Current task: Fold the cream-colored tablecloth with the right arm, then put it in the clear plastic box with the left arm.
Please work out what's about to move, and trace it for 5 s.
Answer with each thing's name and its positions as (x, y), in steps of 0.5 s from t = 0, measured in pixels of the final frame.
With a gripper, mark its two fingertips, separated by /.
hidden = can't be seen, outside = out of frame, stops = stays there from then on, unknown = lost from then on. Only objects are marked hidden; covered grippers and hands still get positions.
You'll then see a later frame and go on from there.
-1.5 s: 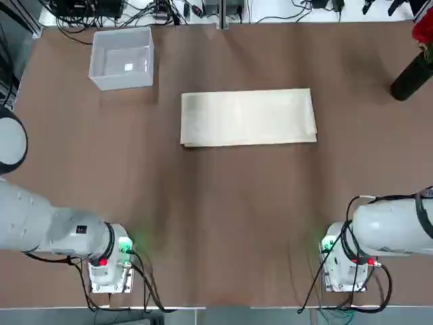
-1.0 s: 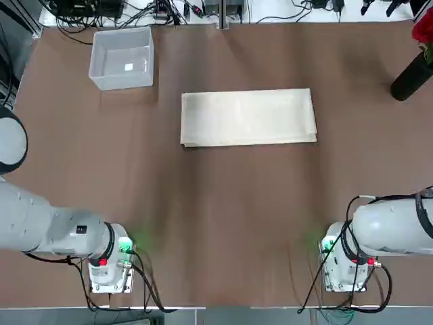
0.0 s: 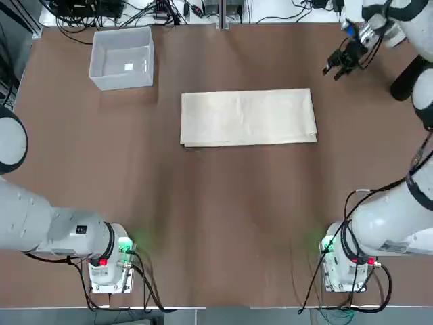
right gripper: (323, 74)/(335, 80) (317, 88)/(327, 94) (311, 101)/(320, 109) (308, 106)/(316, 114) (307, 108)/(315, 115) (306, 109)/(314, 115) (307, 111)/(312, 114) (307, 107)/(311, 109) (308, 99)/(311, 101) (306, 91)/(309, 92) (296, 84)/(299, 85)

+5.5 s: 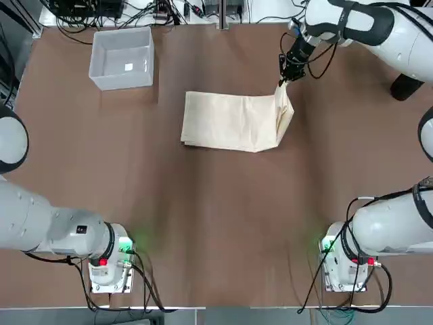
cream-colored tablecloth: (239, 118) (234, 117) (230, 116) (226, 116) (223, 115) (219, 115) (218, 119) (214, 121) stops
right gripper: (279, 85)/(283, 85) (271, 75)/(275, 75) (258, 71)/(262, 71) (244, 73)/(248, 73) (229, 75)/(233, 76) (214, 77)/(218, 79) (207, 89)/(210, 91) (197, 101)/(200, 102) (197, 102)/(201, 104) (196, 101)/(200, 104) (194, 95)/(202, 102)

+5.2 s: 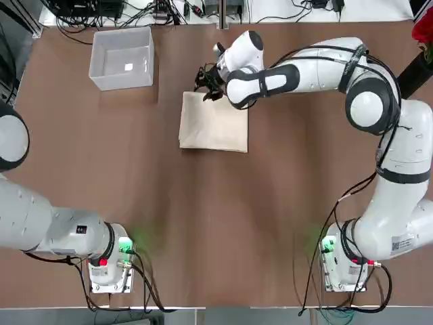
left gripper: outside (93, 17)/(69, 18) (117, 33)/(96, 35) (142, 59)/(124, 63) (158, 79)/(142, 83) (171, 94)/(156, 98) (183, 108)/(169, 113) (190, 110)/(177, 116) (193, 109)/(180, 115) (195, 108)/(183, 113) (194, 109)/(189, 111)
right gripper: (194, 91)/(204, 101) (213, 64)/(229, 78) (252, 38)/(271, 49) (329, 20)/(350, 21) (360, 12)/(384, 9) (356, 10)/(380, 9) stops

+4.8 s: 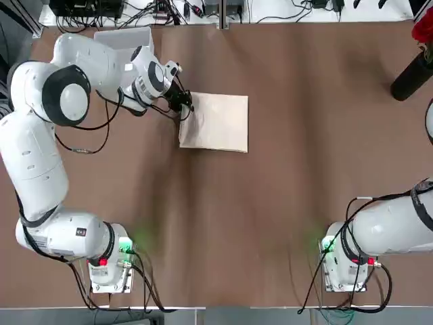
cream-colored tablecloth: (214, 122) (215, 120) (214, 117) (210, 115) (209, 115) (212, 114) (218, 114) (227, 116) (230, 118) (218, 117) (215, 118)
left gripper: (194, 110)/(189, 112) (194, 108)/(190, 110) (192, 102)/(189, 104) (189, 100)/(186, 102) (189, 98)/(186, 99) (196, 93)/(193, 94) (206, 91)/(202, 92) (218, 92)/(214, 93) (216, 95)/(212, 96) (204, 92)/(201, 93) (206, 92)/(202, 93)

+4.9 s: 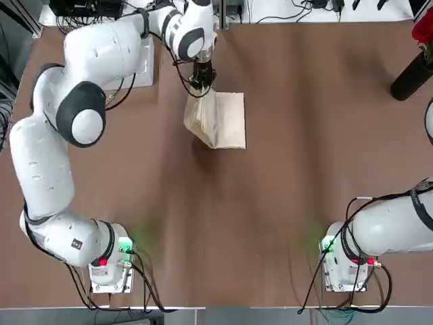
cream-colored tablecloth: (215, 118) (216, 118) (218, 117) (220, 117) (223, 117) (227, 118) (231, 118) (233, 118) stops
left gripper: (204, 92)/(201, 93) (211, 93)/(207, 93) (217, 94)/(213, 94) (223, 95)/(219, 95) (229, 97)/(225, 97) (235, 100)/(232, 100) (242, 102)/(238, 102) (250, 103)/(242, 103) (260, 102)/(244, 102) (262, 86)/(241, 89) (246, 66)/(226, 71)

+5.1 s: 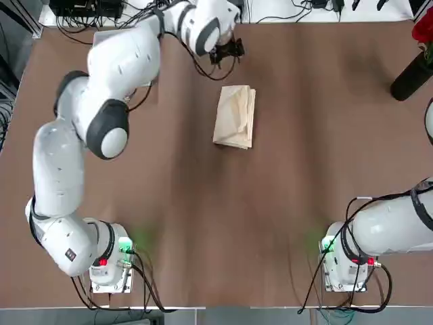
cream-colored tablecloth: (234, 117) (234, 117) (234, 117) (234, 117) (234, 117) (234, 117) (234, 117) (235, 117) (239, 116) (240, 111) (238, 106)
left gripper: (239, 63)/(220, 68) (225, 78)/(208, 83) (217, 88)/(204, 93) (221, 100)/(209, 106) (224, 106)/(213, 113) (228, 109)/(215, 115) (231, 111)/(217, 117) (234, 112)/(220, 118) (233, 113)/(228, 115) (232, 107)/(228, 109) (231, 100)/(227, 102)

